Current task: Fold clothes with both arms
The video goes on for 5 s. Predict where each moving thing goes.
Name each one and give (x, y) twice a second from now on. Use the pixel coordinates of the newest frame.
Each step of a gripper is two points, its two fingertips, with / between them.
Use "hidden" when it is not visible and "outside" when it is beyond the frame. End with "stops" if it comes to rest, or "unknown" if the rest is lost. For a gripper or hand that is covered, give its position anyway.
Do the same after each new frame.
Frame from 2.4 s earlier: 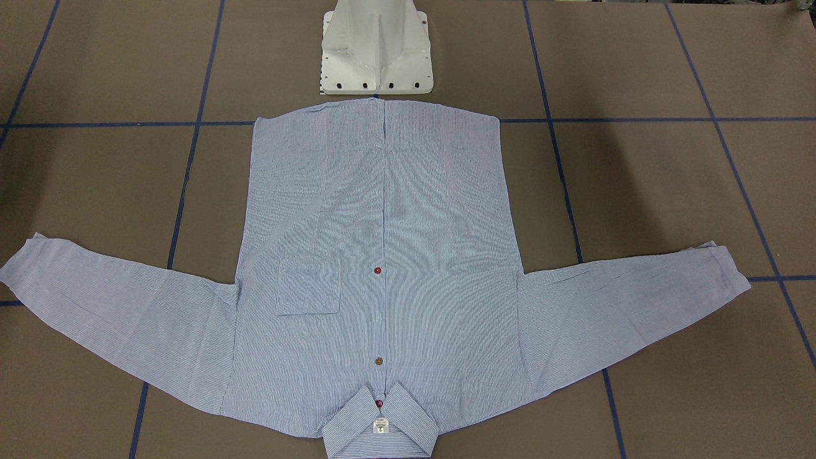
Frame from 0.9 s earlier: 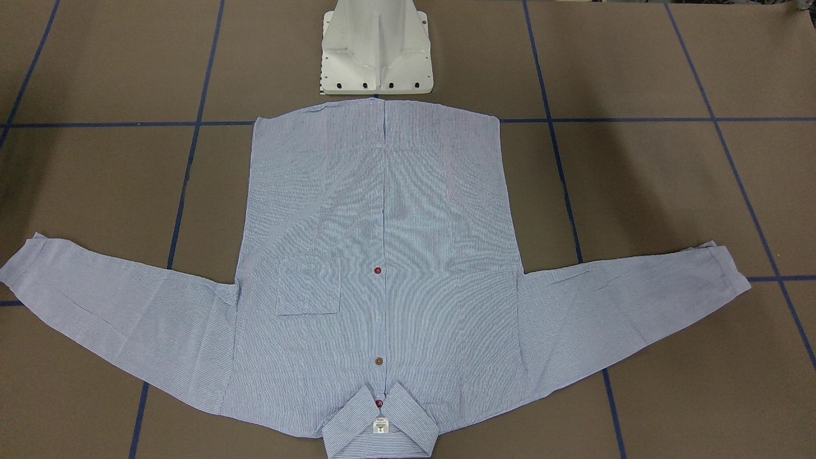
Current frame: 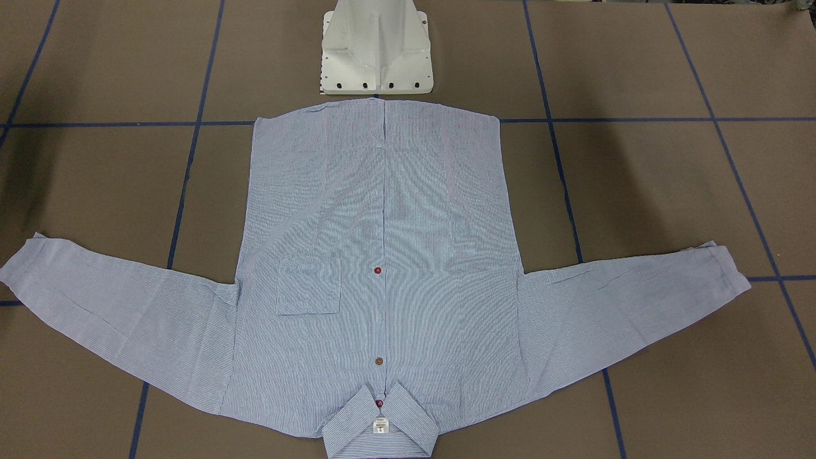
blue striped shirt: (377, 282) (377, 282) (377, 282) (377, 282) (377, 282) (384, 282) (399, 282) (414, 282) stops
robot's right gripper: outside (41, 254)/(12, 241) (49, 256)/(22, 242) (44, 254)/(23, 241) (37, 250)/(35, 248) (50, 244)/(50, 243) (158, 252)/(158, 252) (325, 262)/(324, 262) (416, 267)/(415, 267) (433, 264)/(432, 264) (470, 260)/(445, 250)

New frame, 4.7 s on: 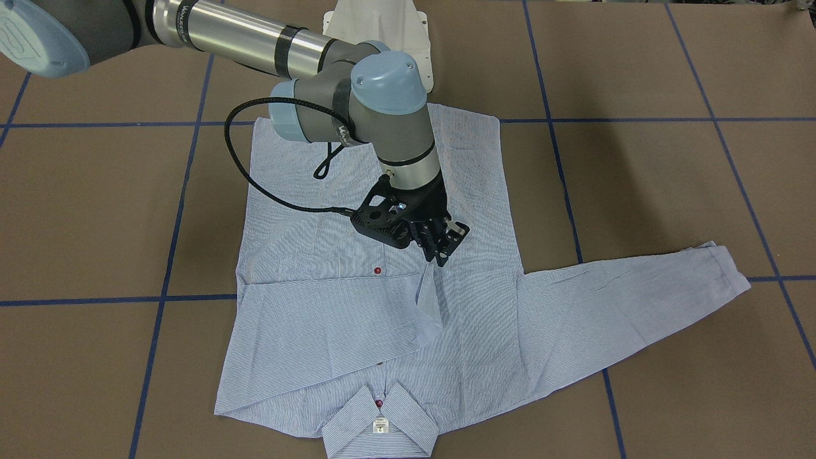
blue striped shirt: (420, 282) (420, 282) (420, 282) (420, 282) (420, 282) (420, 282) (420, 282) (421, 282) (412, 282) (402, 282) (393, 281)
robot's left gripper: outside outside outside/(782, 242) (776, 254)/(748, 258) (752, 256)/(730, 259) (739, 255)/(721, 257) (731, 254)/(720, 255) (723, 255)/(723, 255) (690, 280)/(690, 280) (530, 283)/(530, 283) (369, 269)/(369, 269)
robot's right gripper: (440, 263)/(436, 261) (483, 256)/(446, 241) (413, 272)/(375, 254) (376, 275)/(339, 257) (372, 277)/(334, 259) (371, 278)/(334, 259) (371, 277)/(334, 259) (373, 276)/(335, 258) (324, 280)/(288, 260) (231, 276)/(195, 259) (200, 278)/(163, 262)

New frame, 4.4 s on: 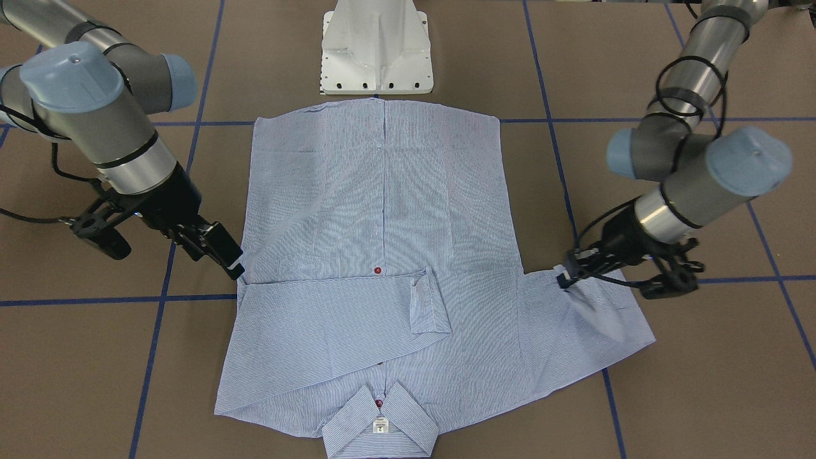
blue striped shirt: (403, 282) (395, 281) (387, 280) (379, 279) stops
robot's left gripper: (564, 285)/(564, 285) (386, 271)/(386, 271) (322, 255)/(322, 255) (307, 241)/(307, 241) (311, 238)/(296, 238) (350, 219)/(311, 217) (415, 204)/(379, 199) (444, 207)/(408, 200) (447, 209)/(412, 202) (449, 208)/(413, 202) (454, 208)/(418, 202)
robot's right gripper: (241, 276)/(206, 259) (203, 277)/(166, 261) (195, 279)/(157, 263) (190, 279)/(153, 263) (186, 278)/(149, 261) (230, 256)/(194, 242) (282, 182)/(252, 171) (285, 141)/(259, 129) (275, 131)/(249, 117) stops

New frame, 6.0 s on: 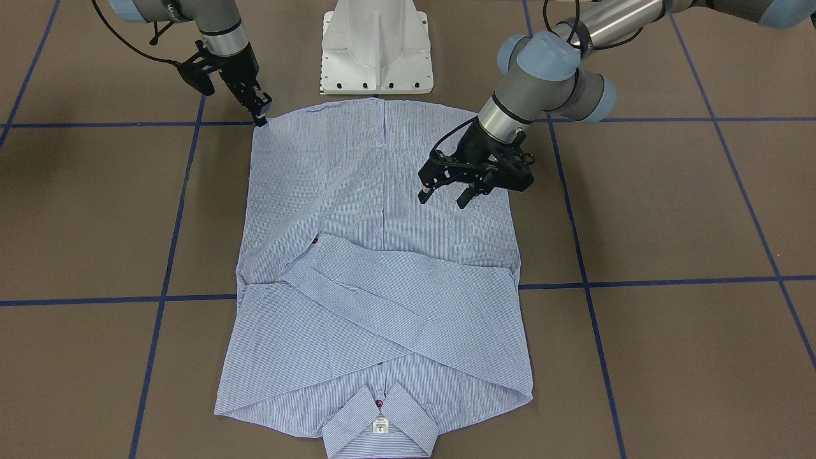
robot's left gripper: (461, 206)/(425, 201) (481, 179)/(446, 175) (487, 143)/(454, 146) (511, 128)/(479, 135) (506, 123)/(478, 130) (503, 124)/(480, 129) (499, 122)/(481, 127) (498, 120)/(481, 125) (498, 122)/(490, 124) (493, 121)/(493, 121) (485, 103)/(485, 103)

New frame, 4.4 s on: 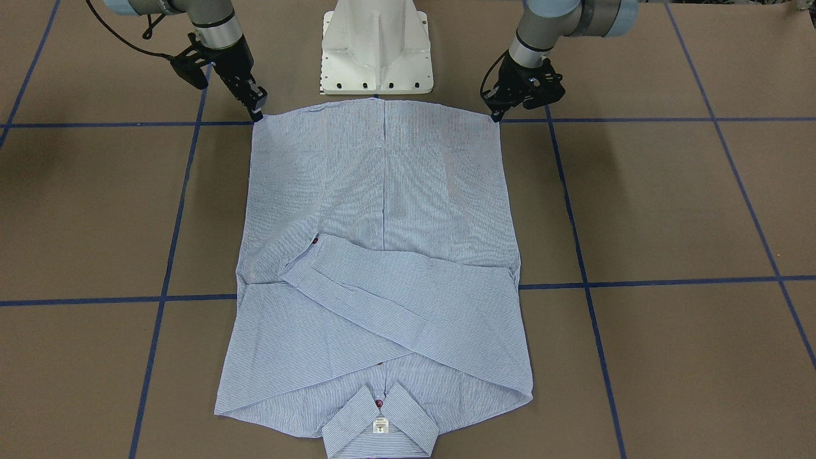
blue striped shirt: (377, 279) (377, 275) (377, 270) (377, 268) (376, 266) (376, 272) (377, 286) (378, 300) (378, 311) (379, 321) (380, 332)
robot's left gripper: (494, 122)/(494, 122) (486, 107)/(486, 108) (485, 87)/(484, 87) (498, 110)/(498, 110) (512, 122)/(511, 122) (529, 122)/(529, 122) (532, 128)/(532, 128) (532, 182)/(532, 182) (537, 251)/(537, 251) (541, 305)/(541, 305) (546, 341)/(545, 342)
robot's right gripper: (259, 121)/(259, 121) (259, 119)/(258, 119) (247, 114)/(247, 114) (232, 132)/(232, 132) (216, 145)/(216, 145) (203, 152)/(202, 151) (199, 164)/(199, 164) (208, 206)/(208, 206) (204, 267)/(204, 267) (205, 315)/(205, 314) (209, 341)/(209, 340)

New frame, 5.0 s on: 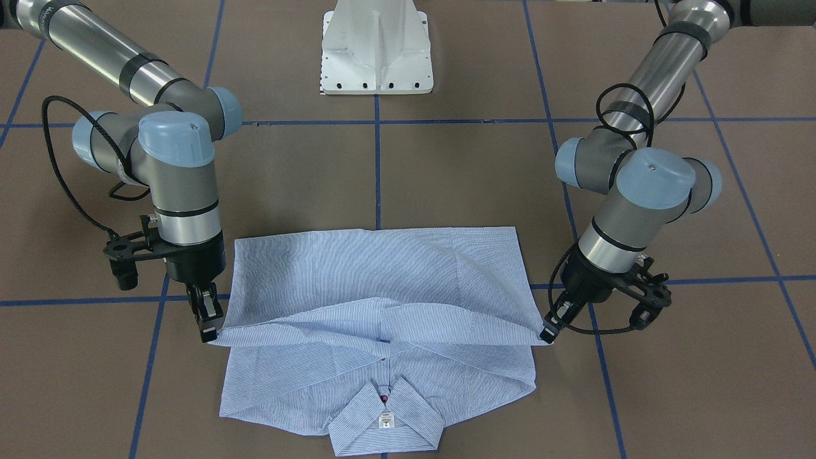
robot's left gripper: (546, 341)/(545, 341) (546, 365)/(545, 365) (551, 377)/(549, 379) (556, 375)/(543, 384) (568, 369)/(555, 378) (571, 344)/(557, 352) (572, 338)/(558, 345) stops
robot's right gripper: (209, 340)/(209, 340) (216, 358)/(216, 358) (206, 378)/(206, 378) (201, 387)/(200, 386) (210, 402)/(195, 374) (235, 328)/(219, 300) (248, 267)/(234, 244) (250, 268)/(236, 245) (250, 266)/(236, 243) (251, 265)/(237, 243) (248, 262)/(241, 249)

